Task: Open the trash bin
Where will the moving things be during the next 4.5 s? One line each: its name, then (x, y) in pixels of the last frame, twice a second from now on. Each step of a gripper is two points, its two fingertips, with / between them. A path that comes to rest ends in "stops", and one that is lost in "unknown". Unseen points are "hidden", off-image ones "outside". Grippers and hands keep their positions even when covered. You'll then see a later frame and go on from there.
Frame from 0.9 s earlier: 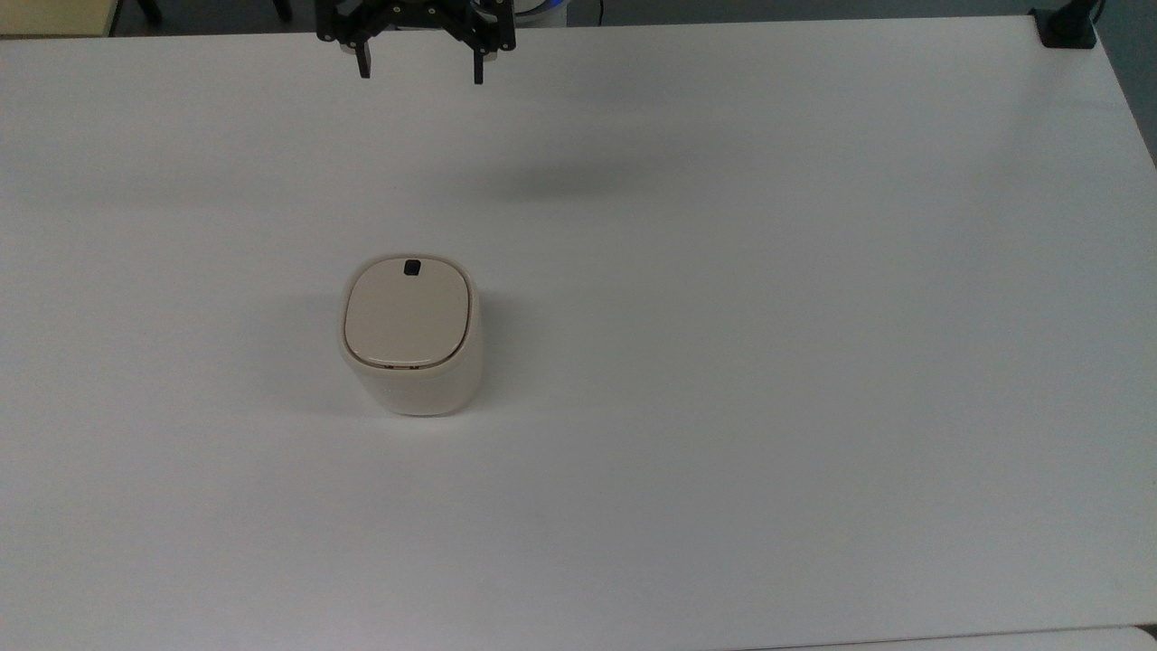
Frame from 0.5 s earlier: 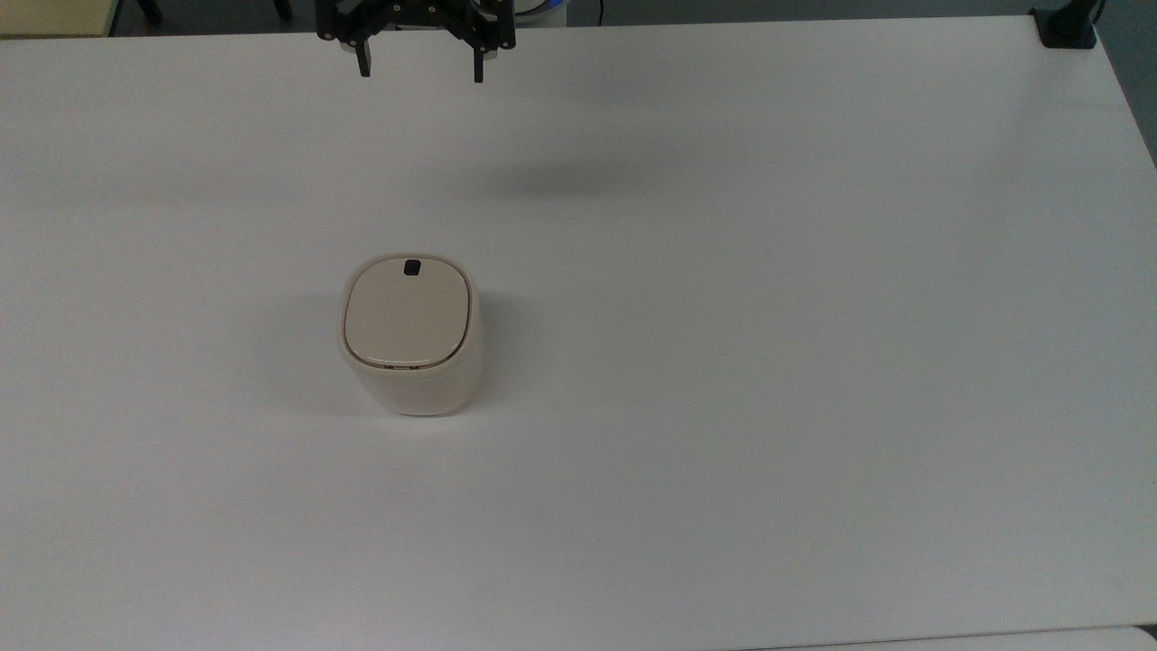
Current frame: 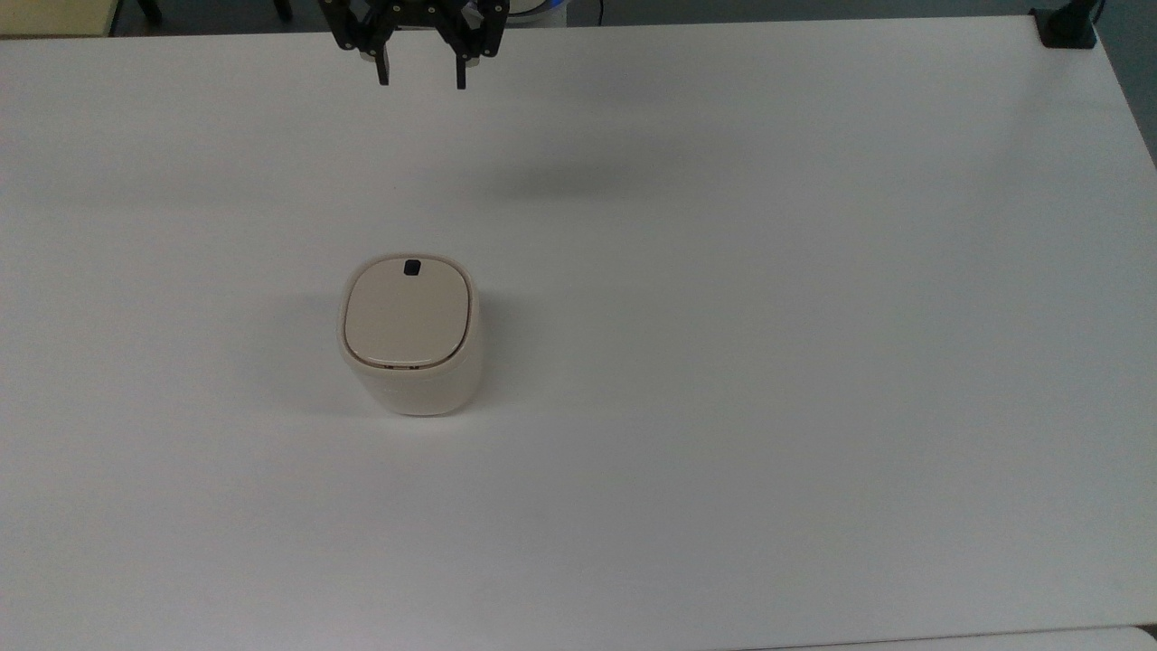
gripper: (386, 80)/(461, 83) (425, 106)/(426, 107) (400, 186)/(401, 186) (401, 255)/(402, 255) (406, 282)/(407, 282) (407, 284)/(408, 284) (403, 265)/(405, 266) (401, 130)/(408, 131) (408, 100)/(451, 103) (368, 76)/(470, 85)

